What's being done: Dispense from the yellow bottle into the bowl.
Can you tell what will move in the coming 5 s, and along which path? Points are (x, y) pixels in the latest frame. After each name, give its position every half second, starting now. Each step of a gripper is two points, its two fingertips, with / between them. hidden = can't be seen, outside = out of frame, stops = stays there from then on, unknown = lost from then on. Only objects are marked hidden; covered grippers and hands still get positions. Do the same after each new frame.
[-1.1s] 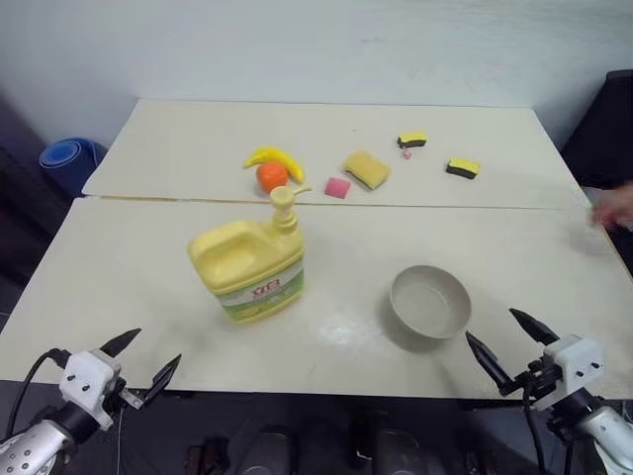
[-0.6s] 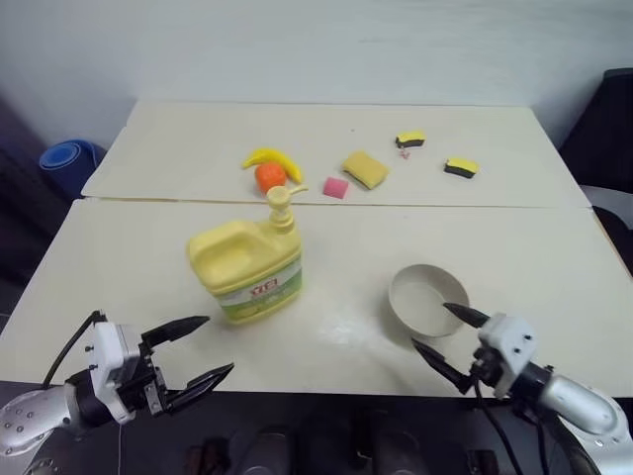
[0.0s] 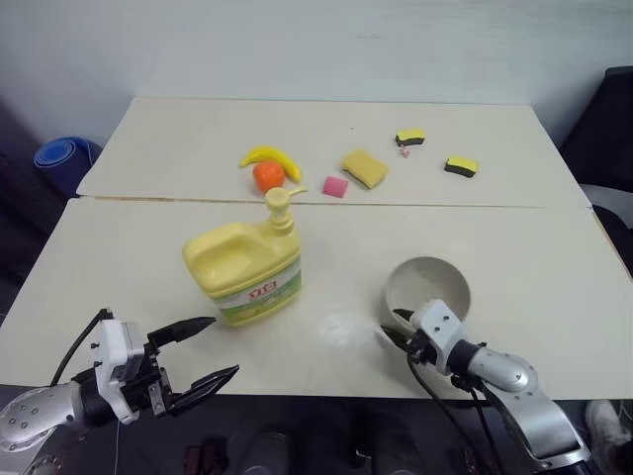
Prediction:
grey bowl: (427, 294) (407, 275) (396, 262) (388, 277) (388, 277) (380, 254) (360, 214) (333, 182) (317, 169) (314, 176) (320, 186)
left gripper: (216, 319)/(239, 366) (200, 260)/(213, 285) (203, 214)/(206, 227) (251, 272)/(259, 321) (249, 271)/(260, 334) (229, 225)/(241, 269) (230, 178)/(238, 195) (267, 169)/(269, 174) (285, 171)/(287, 176) (283, 176)/(285, 181) (274, 188)/(276, 192)
right gripper: (393, 310)/(380, 325) (387, 299)/(381, 306) (389, 286)/(382, 295) (383, 288)/(373, 315) (371, 290)/(358, 323) (358, 276)/(351, 289) (344, 244)/(339, 253) (324, 213)/(319, 225) (312, 200)/(308, 214) (308, 203)/(304, 217) (316, 211)/(311, 225)

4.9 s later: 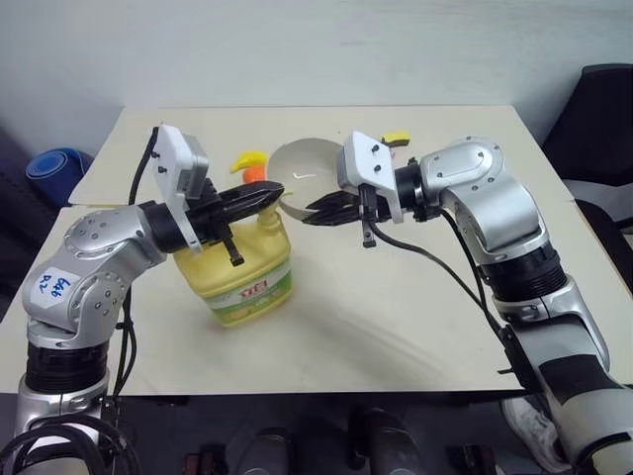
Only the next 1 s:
grey bowl: (310, 181) (363, 205) (412, 259)
left gripper: (282, 185)/(284, 189) (242, 199)/(243, 204) (193, 283)/(195, 288)
right gripper: (306, 207)/(302, 221) (355, 228)/(350, 240) (399, 279)/(394, 289)

